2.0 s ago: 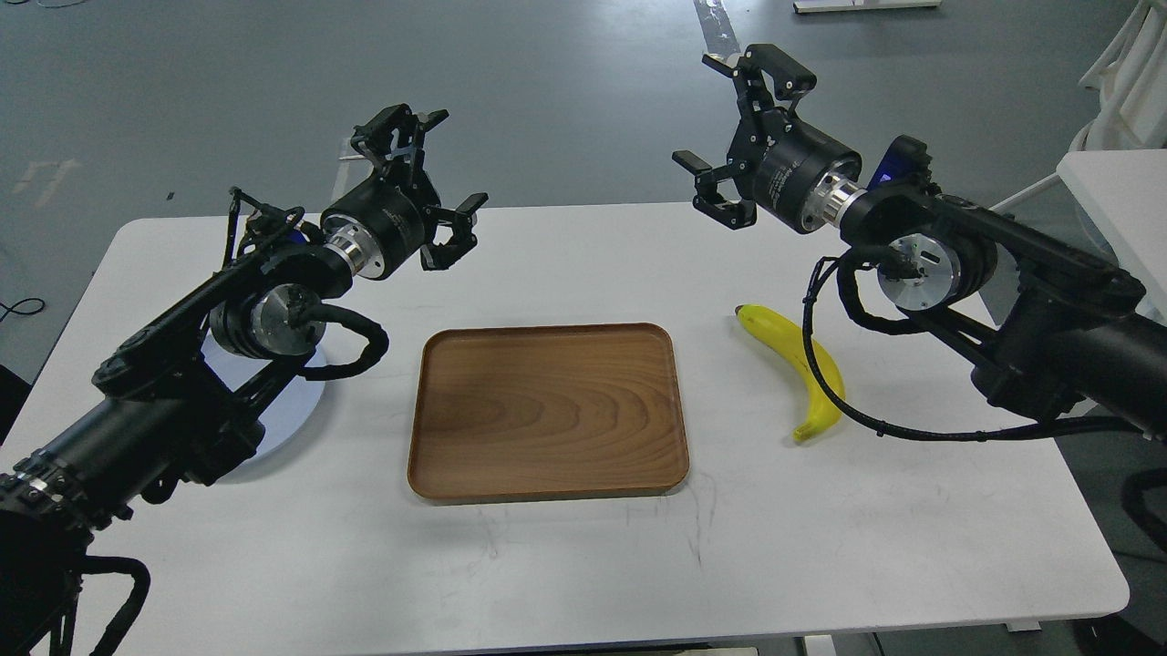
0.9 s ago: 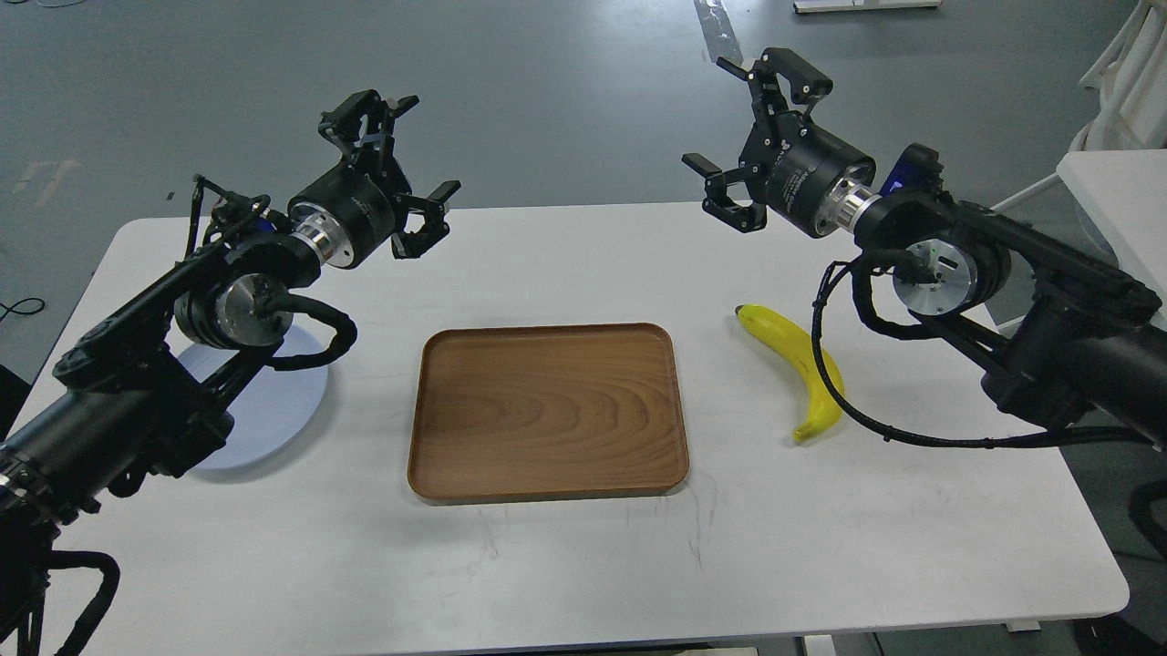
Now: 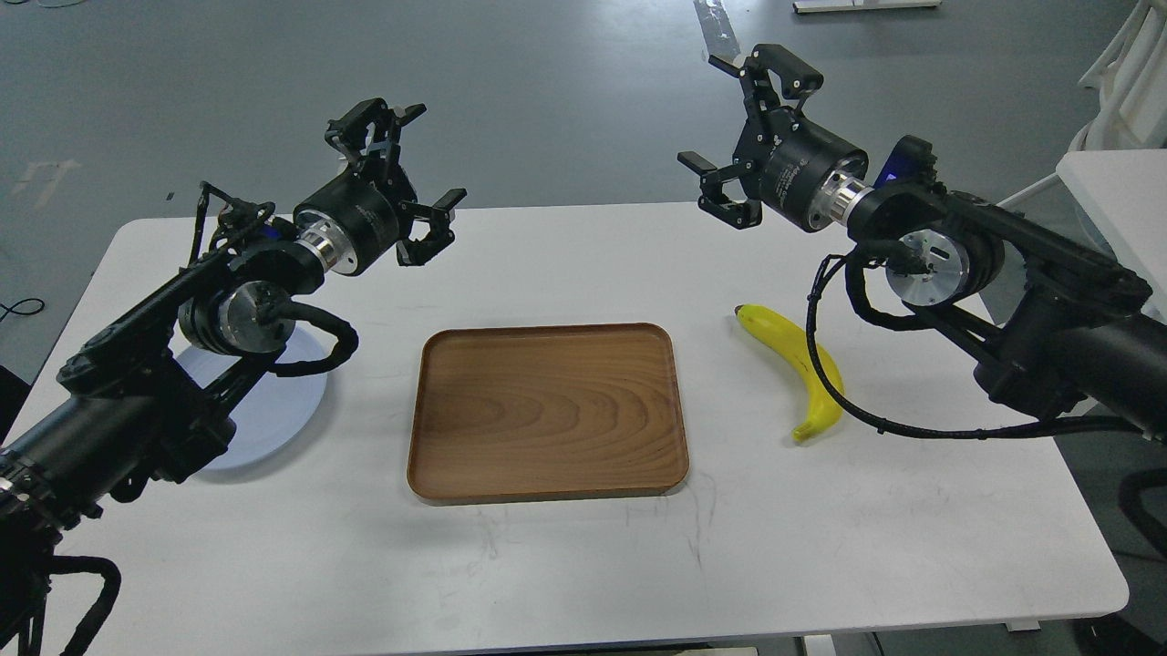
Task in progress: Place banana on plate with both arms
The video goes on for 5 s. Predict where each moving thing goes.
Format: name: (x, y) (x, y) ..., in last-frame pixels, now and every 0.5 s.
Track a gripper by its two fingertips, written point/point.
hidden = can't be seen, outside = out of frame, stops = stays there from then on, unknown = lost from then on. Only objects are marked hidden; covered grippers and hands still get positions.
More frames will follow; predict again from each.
robot's left gripper: (415, 102)/(456, 179) (417, 103)/(458, 179) (419, 106)/(459, 182) (407, 113)/(416, 189) (341, 104)/(314, 158) (285, 138)/(250, 183) (245, 192)/(197, 226) (256, 210)/(194, 221) (224, 275)/(154, 275) (199, 309)/(128, 312) (218, 358)/(149, 364)
robot's right gripper: (713, 62)/(682, 151) (714, 63)/(683, 152) (712, 63)/(682, 152) (722, 49)/(689, 139) (732, 35)/(699, 127) (736, 13)/(702, 108) outside/(685, 78) outside/(671, 75) outside/(638, 41) outside/(604, 22) outside/(621, 20)

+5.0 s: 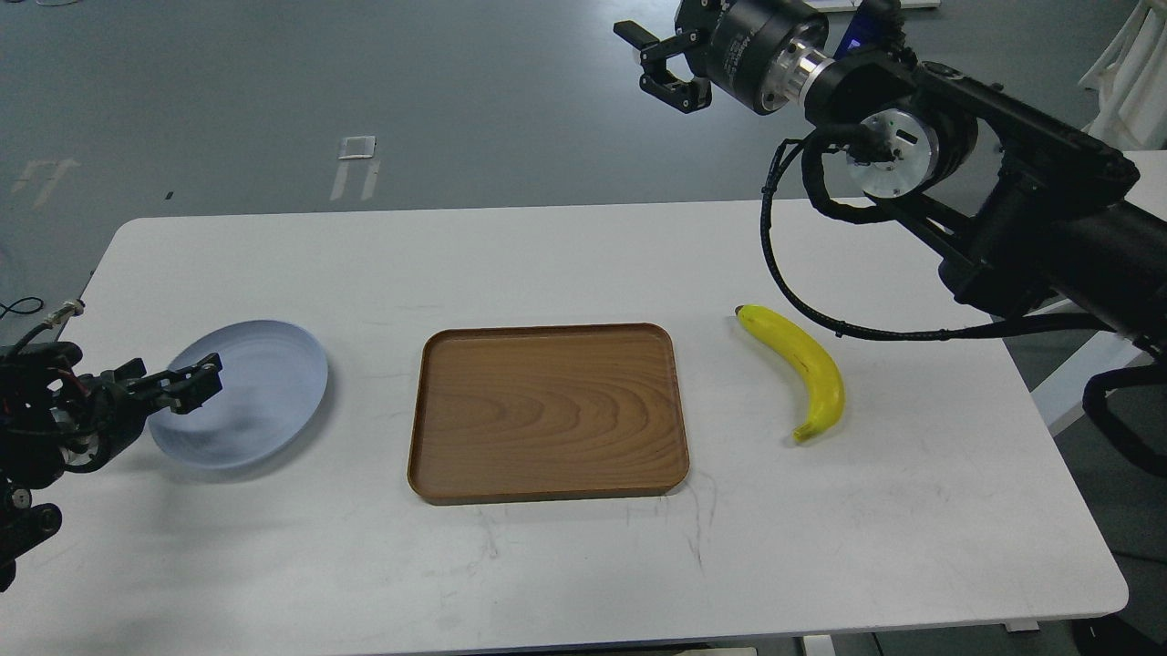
light blue plate: (239, 394) (240, 394) (250, 394) (262, 395) (277, 388) (367, 321) (527, 335) (582, 387) (580, 397) stops
robot's left gripper: (218, 358)/(149, 364) (208, 366)/(142, 372) (200, 374)/(181, 375) (186, 390)/(186, 390) (202, 369)/(202, 369) (308, 284)/(308, 284) (471, 289)/(471, 289) (525, 331)/(525, 331) (542, 349)/(504, 329) (542, 219)/(493, 227) (467, 46)/(475, 126)
robot's right gripper: outside/(621, 21) outside/(629, 30) outside/(630, 28) outside/(635, 29) outside/(640, 33) outside/(641, 25) outside/(657, 23) outside/(671, 26) outside/(674, 26) outside/(688, 24) outside/(700, 93)

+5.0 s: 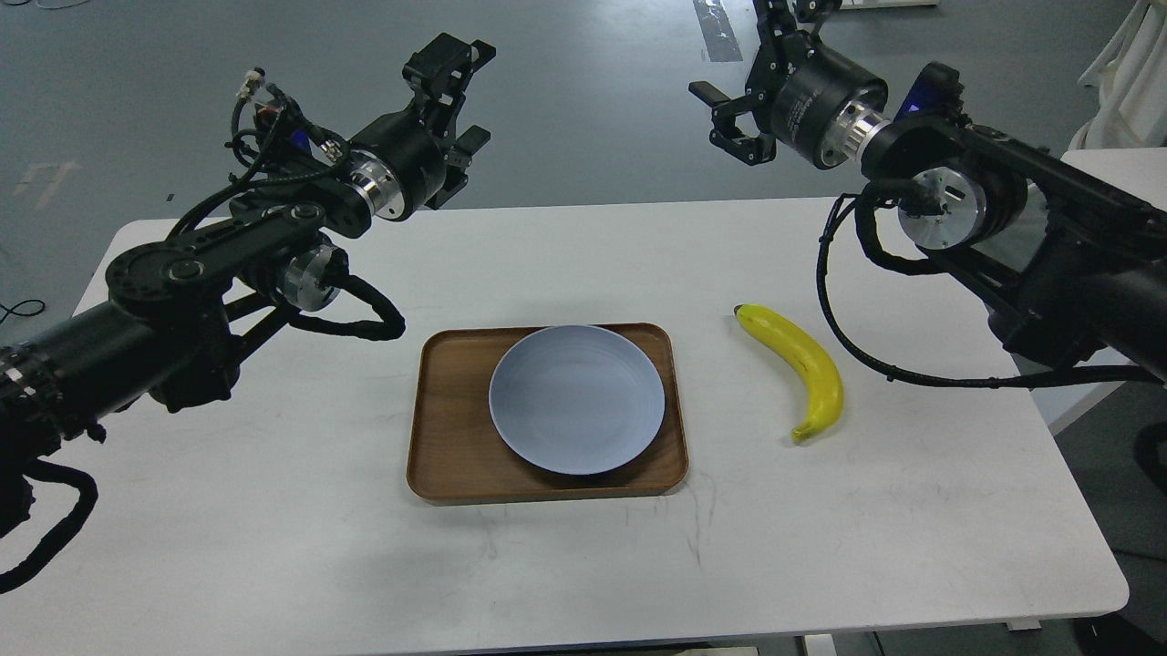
yellow banana: (800, 366) (800, 366) (800, 366) (800, 366) (800, 366) (800, 366) (800, 366) (797, 364) (773, 350) (683, 311) (619, 350)
robot's left gripper: (474, 45)/(479, 124) (423, 51)/(457, 134) (399, 64)/(444, 142) (389, 68)/(438, 145) (386, 72)/(434, 149) (387, 86)/(434, 162) (377, 86)/(425, 162) (376, 90)/(423, 165) stops
robot's right gripper: outside/(699, 88) (738, 31)/(704, 122) (729, 70)/(697, 157) (745, 95)/(714, 179) (814, 162)/(848, 205) (841, 293)/(894, 304) (810, 347)/(861, 350) (802, 374)/(822, 372) (799, 361)/(812, 359) (685, 305)/(696, 301) (627, 357)/(637, 351)

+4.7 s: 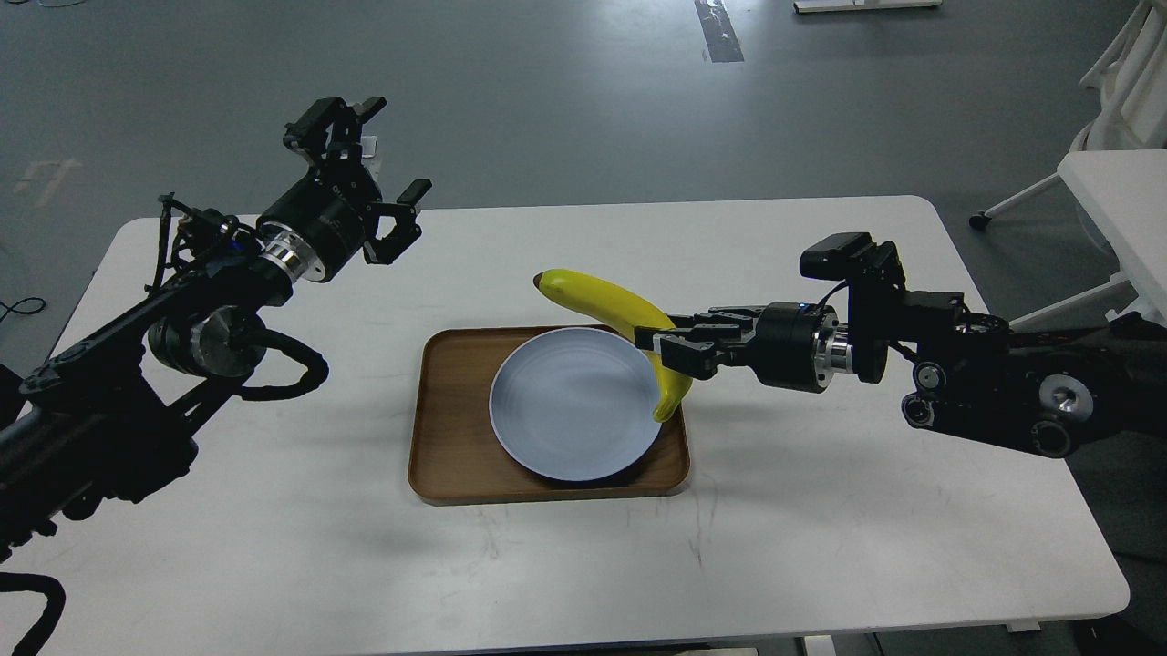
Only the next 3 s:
yellow banana: (629, 332) (610, 366) (593, 394) stops
robot's left gripper: (374, 96)/(420, 170) (367, 94)/(413, 169) (367, 94)/(413, 169) (369, 95)/(415, 170) (370, 111)/(416, 184) (382, 135)/(428, 205) (382, 136)/(429, 206)
robot's right gripper: (647, 334)/(657, 329) (633, 364)/(644, 357) (600, 382)/(643, 354) (597, 321)/(645, 308) (713, 95)/(711, 170) (734, 108)/(715, 190) (728, 111)/(710, 194)

